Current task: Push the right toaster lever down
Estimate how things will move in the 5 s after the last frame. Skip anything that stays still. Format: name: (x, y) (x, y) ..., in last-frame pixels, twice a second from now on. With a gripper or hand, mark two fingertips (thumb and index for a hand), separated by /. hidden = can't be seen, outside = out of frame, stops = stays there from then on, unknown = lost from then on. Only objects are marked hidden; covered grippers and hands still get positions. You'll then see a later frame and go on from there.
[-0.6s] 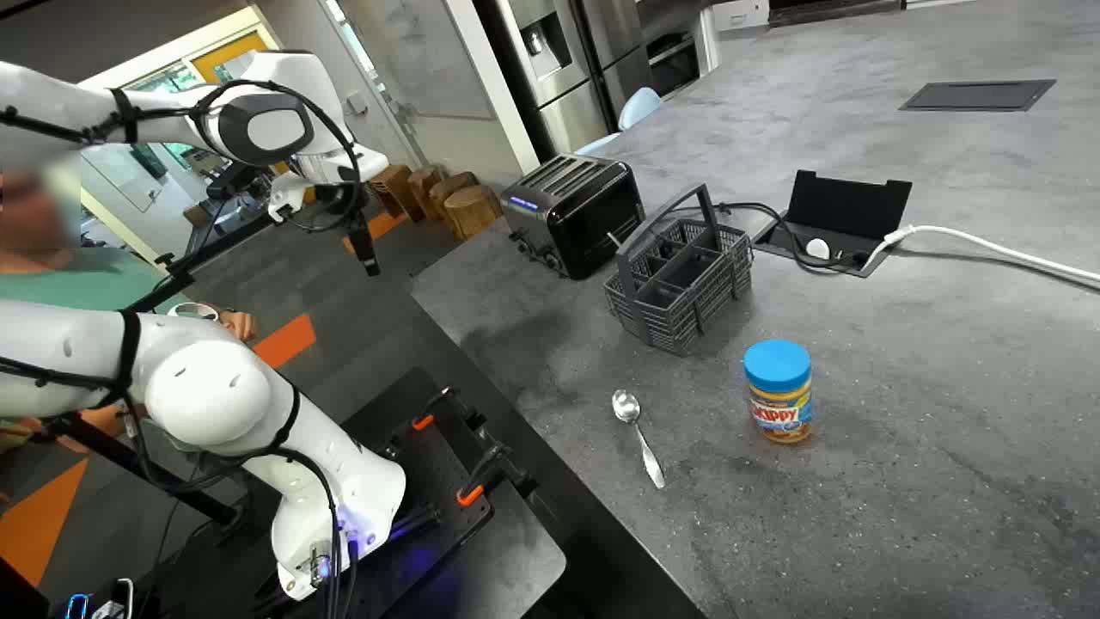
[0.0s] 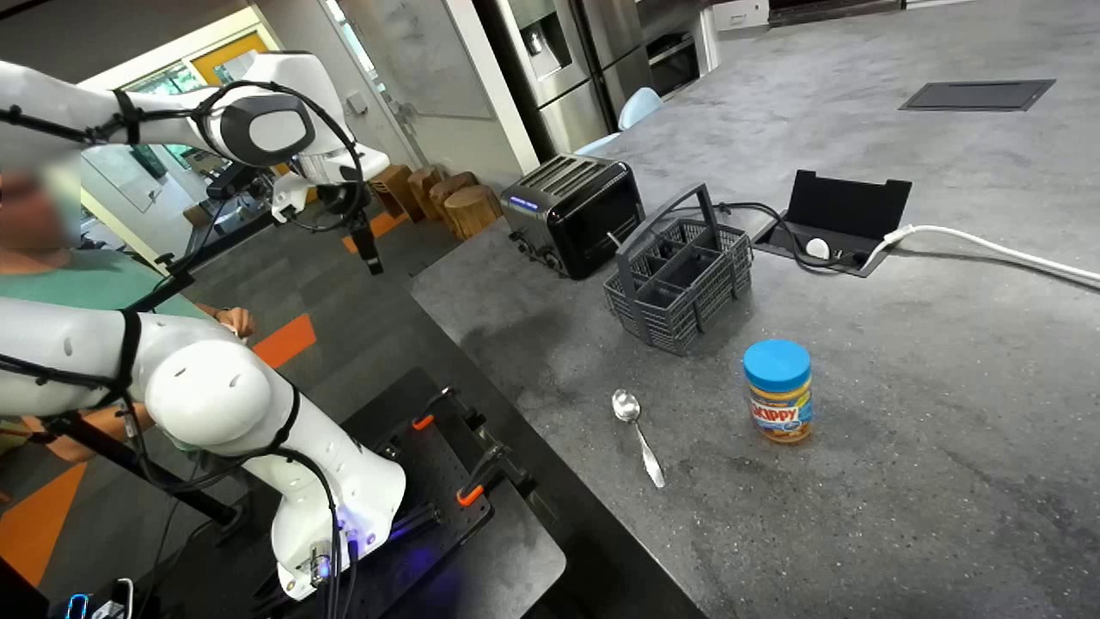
human hand on the right: (242, 313)/(251, 328) (242, 309)/(251, 324) (242, 305)/(251, 319) (243, 308)/(252, 322) (249, 304)/(258, 319) (257, 297)/(266, 310) stops
gripper: (380, 272)/(372, 252) (422, 259)/(407, 242) (464, 256)/(446, 245) (490, 257)/(474, 245) (498, 250)/(480, 242) (512, 243)/(505, 240) (505, 258)/(505, 257) (505, 256)/(505, 256) (512, 259)/(512, 259) stops

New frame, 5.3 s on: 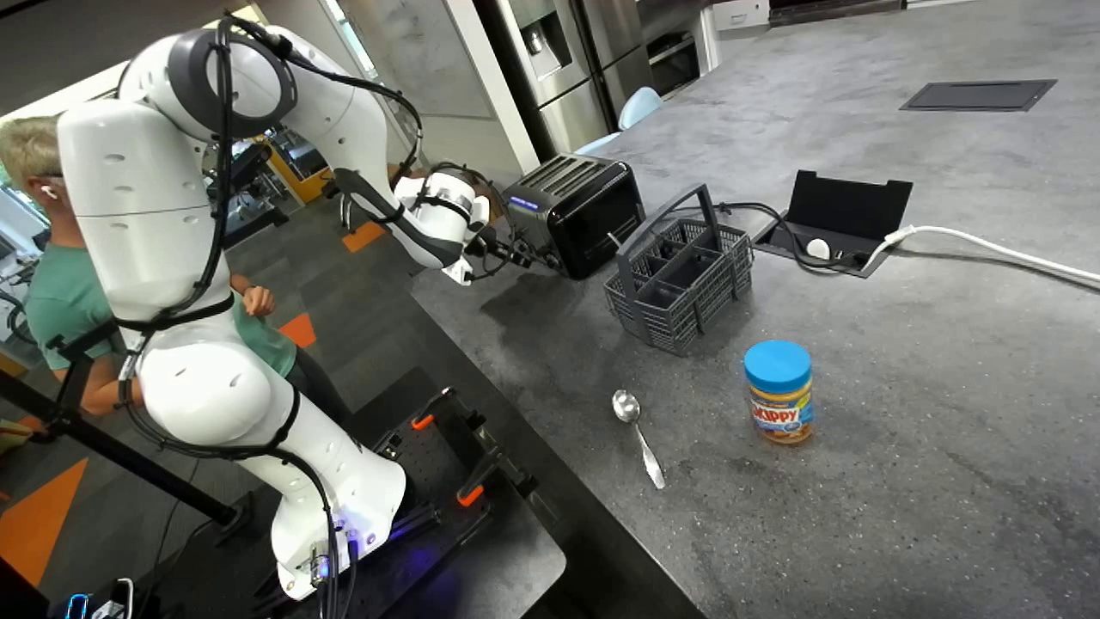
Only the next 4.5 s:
gripper: (527, 266)/(527, 265) (535, 268)/(535, 268) (536, 268)/(536, 268) (538, 266)/(538, 266) (541, 265)/(540, 265) (542, 265)/(541, 265) (542, 265)/(542, 265) (527, 261)/(527, 261) (494, 252)/(494, 252) (472, 221)/(472, 221)

